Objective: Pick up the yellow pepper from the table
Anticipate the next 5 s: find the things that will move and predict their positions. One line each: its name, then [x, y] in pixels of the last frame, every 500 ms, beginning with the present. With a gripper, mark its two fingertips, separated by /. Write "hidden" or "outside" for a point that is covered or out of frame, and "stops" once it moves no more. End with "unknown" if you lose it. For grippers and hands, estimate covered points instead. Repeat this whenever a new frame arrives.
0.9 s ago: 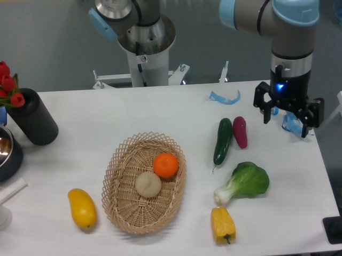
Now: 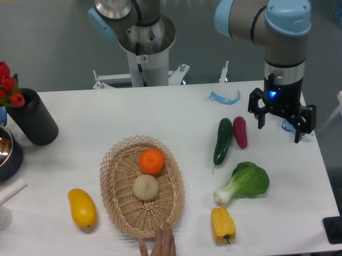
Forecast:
yellow bell pepper: [223, 225] [223, 225] [223, 225] [223, 225] [223, 225] [223, 225] [223, 225] [223, 225] [223, 226] [224, 227] [235, 219]
wicker basket: [142, 187] [135, 186] [129, 186] stops
orange fruit: [152, 161] [145, 161] [141, 161] stops
round beige bun: [145, 187] [138, 187] [133, 186] stops
gripper: [297, 140]/[263, 127] [290, 152]/[255, 142] [277, 179]/[242, 172] [258, 196]/[224, 194] [252, 206]/[219, 207] [245, 216]/[214, 217] [238, 220]/[207, 221] [237, 221]/[207, 222] [234, 222]/[210, 223] [230, 223]/[217, 224] [240, 222]/[227, 221]

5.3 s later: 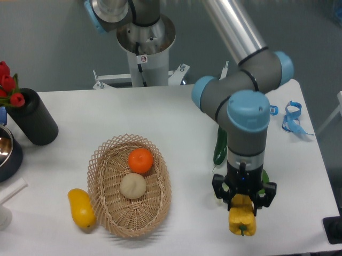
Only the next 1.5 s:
yellow bell pepper: [242, 215] [248, 191] [251, 189] [253, 188]
gripper: [251, 213]/[237, 210] [257, 189]/[242, 186] [261, 185]/[246, 182] [261, 185]/[246, 182]

